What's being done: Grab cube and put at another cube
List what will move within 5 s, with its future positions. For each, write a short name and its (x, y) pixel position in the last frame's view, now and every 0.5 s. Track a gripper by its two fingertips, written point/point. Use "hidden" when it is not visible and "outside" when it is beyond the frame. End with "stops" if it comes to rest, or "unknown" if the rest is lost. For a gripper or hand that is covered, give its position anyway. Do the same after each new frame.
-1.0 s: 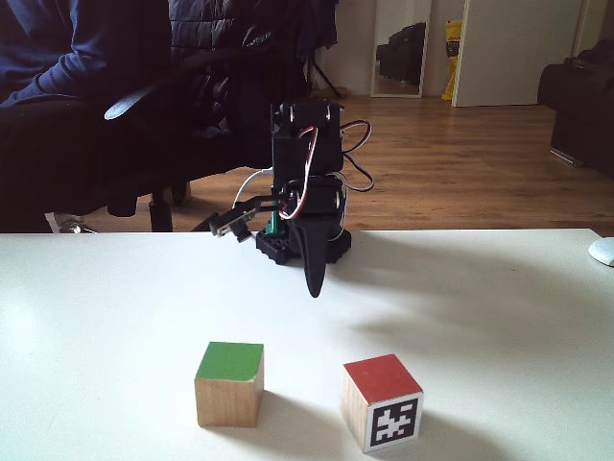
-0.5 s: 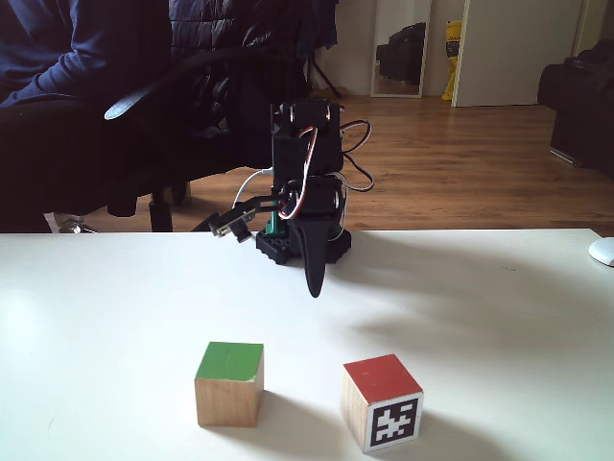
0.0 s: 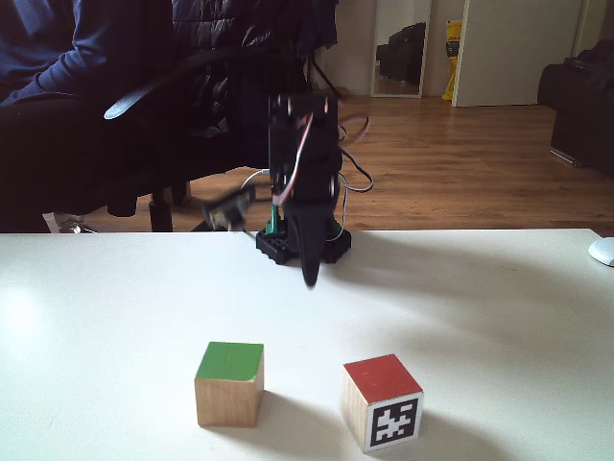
green-topped wooden cube: (229, 384) (229, 384) (229, 384) (229, 384) (229, 384) (232, 380) (261, 361) (359, 333) (380, 343) (382, 350) (381, 350)
gripper: (314, 290)/(314, 289) (267, 294)/(249, 308) (248, 297)/(216, 320) (250, 336)/(220, 374) (249, 367)/(224, 413) (236, 375)/(214, 410) (269, 348)/(253, 371) (362, 323)/(360, 341) (373, 339)/(372, 362) (372, 343)/(371, 373) (372, 335)/(367, 381)

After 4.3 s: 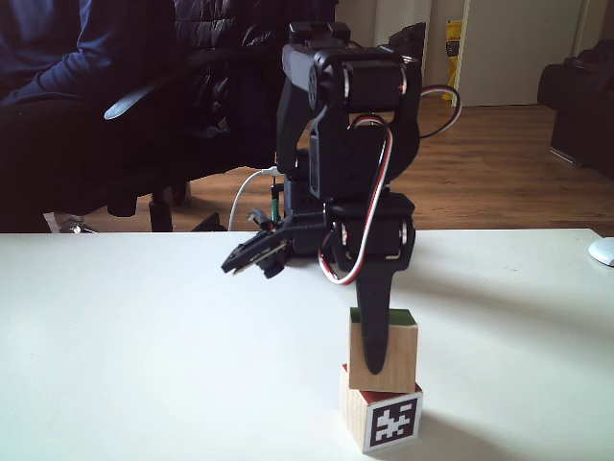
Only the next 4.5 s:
gripper: (374, 345)/(373, 370) (371, 341)/(369, 382) (380, 294)/(380, 332) (362, 233)/(365, 219) (342, 273)/(343, 264) (333, 295)/(335, 294) (336, 293)/(336, 293) (331, 294)/(331, 294) stops

